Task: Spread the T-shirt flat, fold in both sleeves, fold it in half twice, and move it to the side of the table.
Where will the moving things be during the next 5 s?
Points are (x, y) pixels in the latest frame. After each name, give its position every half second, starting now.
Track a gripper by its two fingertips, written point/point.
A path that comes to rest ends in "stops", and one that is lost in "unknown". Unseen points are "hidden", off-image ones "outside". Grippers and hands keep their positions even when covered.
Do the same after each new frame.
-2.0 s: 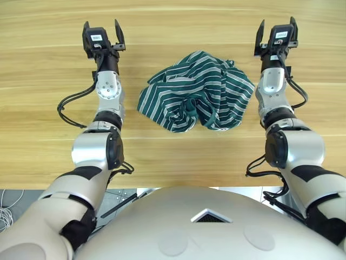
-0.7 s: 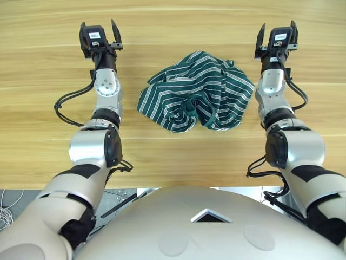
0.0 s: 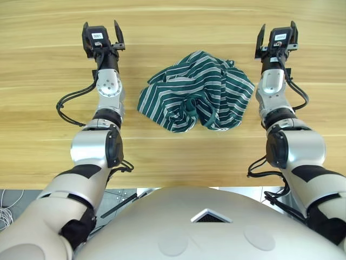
left gripper: (86, 22)/(115, 19) (127, 64)/(143, 74) (167, 105)/(172, 128) (171, 117)/(176, 139) (172, 116)/(176, 137) (175, 114)/(176, 135) (176, 114)/(175, 131) (176, 113)/(175, 126) (176, 113)/(175, 119) (168, 112)/(167, 115) (149, 80)/(152, 84)
right gripper: (265, 24)/(292, 21) (247, 77)/(268, 66) (230, 130)/(244, 111) (228, 136)/(241, 117) (229, 131)/(240, 113) (230, 125)/(239, 109) (229, 124)/(235, 114) (228, 125)/(230, 121) (227, 126)/(228, 123) (232, 122)/(233, 119) (255, 91)/(257, 87)

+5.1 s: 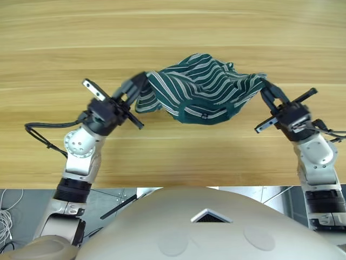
green striped T-shirt: (200, 90) (193, 44) hidden (188, 57) (188, 76) (189, 78) (190, 76) (192, 80) (194, 83) stops
left gripper: (145, 73)/(148, 76) (89, 12)/(97, 13) outside (143, 97)/(145, 100) (131, 115)/(133, 118) (121, 110)/(131, 121) (121, 89)/(138, 106) (141, 107)/(153, 123) (135, 108)/(145, 126) (113, 99)/(126, 118) (121, 107)/(125, 123)
right gripper: (260, 83)/(263, 79) (298, 14)/(304, 13) outside (234, 87)/(235, 83) (236, 128)/(237, 126) (243, 123)/(250, 111) (261, 87)/(274, 71) (267, 88)/(279, 74) (274, 75)/(290, 59) (269, 55)/(293, 37) (278, 56)/(303, 40)

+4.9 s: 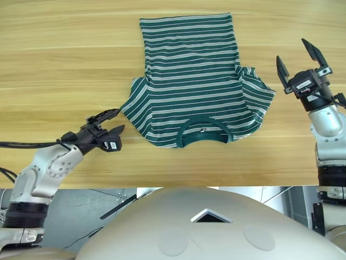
green striped T-shirt: (194, 84) (194, 84) (194, 84) (195, 84) (196, 84) (197, 83) (198, 83) (198, 83) (189, 88) (188, 91) (188, 92)
left gripper: (121, 110)/(125, 125) (122, 96)/(125, 112) (127, 100)/(129, 110) (128, 105)/(129, 108) (136, 104)/(137, 108) (152, 101)/(152, 105) (167, 105)/(169, 114) (159, 95)/(168, 115) (145, 94)/(159, 120) (141, 94)/(156, 123) (141, 94)/(157, 123)
right gripper: (278, 55)/(302, 38) (281, 61)/(304, 44) (284, 60)/(308, 44) (285, 61)/(310, 45) (285, 61)/(309, 45) (281, 62)/(304, 47) (280, 61)/(304, 46) (280, 70)/(301, 53) (259, 108)/(270, 92) (256, 108)/(261, 90) (258, 102)/(259, 91)

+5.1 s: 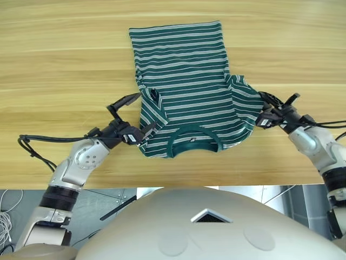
green striped T-shirt: (188, 92) (188, 92) (187, 91) (186, 91) (184, 91) (183, 92) (178, 95) (175, 98) stops
left gripper: (141, 94)/(157, 122) (142, 95)/(158, 123) (144, 95)/(161, 124) (148, 95)/(164, 124) (151, 95)/(166, 124) (148, 94)/(163, 124) (140, 90)/(155, 122) (132, 91)/(148, 124) (127, 108)/(136, 138) (127, 121)/(132, 147) (133, 130)/(134, 148)
right gripper: (258, 101)/(259, 92) (260, 96)/(260, 91) (253, 95)/(254, 91) (238, 96)/(239, 92) (223, 102)/(224, 96) (224, 102)/(230, 90) (232, 92)/(245, 75) (239, 91)/(255, 71) (239, 121)/(248, 104) (239, 140)/(244, 124) (237, 144)/(242, 128)

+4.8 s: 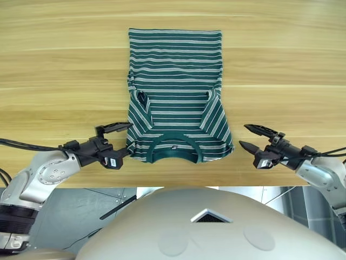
green striped T-shirt: (177, 98) (177, 98) (176, 99) (176, 99) (177, 98) (179, 104) (178, 89) (178, 74) (176, 68) stops
left gripper: (132, 125)/(135, 148) (135, 137)/(134, 148) (136, 144)/(135, 149) (138, 141)/(137, 147) (139, 143)/(138, 148) (145, 152)/(144, 156) (132, 96)/(135, 101) (128, 57)/(131, 61) (124, 45)/(136, 54) (108, 26)/(132, 37) (78, 9)/(112, 15)
right gripper: (239, 141)/(244, 125) (235, 147)/(239, 131) (231, 149)/(233, 131) (228, 149)/(227, 135) (233, 145)/(232, 140) (238, 147)/(237, 143) (233, 95)/(235, 90) (228, 52)/(231, 48) (212, 49)/(223, 36) (216, 30)/(232, 13) (186, 51)/(193, 34)

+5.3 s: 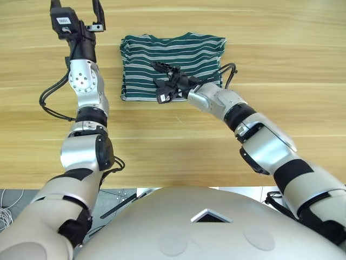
green striped T-shirt: (172, 68) (209, 106) (208, 108) (203, 105) (195, 99) (180, 107) (178, 107) (177, 108) (178, 108) stops
left gripper: (55, 0)/(94, 0) (83, 0)/(122, 1) (158, 47)/(172, 72) (188, 57)/(192, 89) (195, 48)/(196, 79) (155, 62)/(169, 85) (136, 91)/(146, 115) (117, 121)/(123, 145) (141, 124)/(140, 147) (150, 133)/(147, 149) (154, 141)/(150, 149)
right gripper: (154, 80)/(151, 64) (221, 131)/(221, 117) (256, 93)/(270, 76) (261, 79)/(278, 60) (250, 76)/(266, 58) (250, 79)/(266, 61) (234, 115)/(242, 99) (218, 151)/(218, 138) (214, 153)/(214, 139) (210, 154)/(209, 140) (209, 156)/(207, 142)

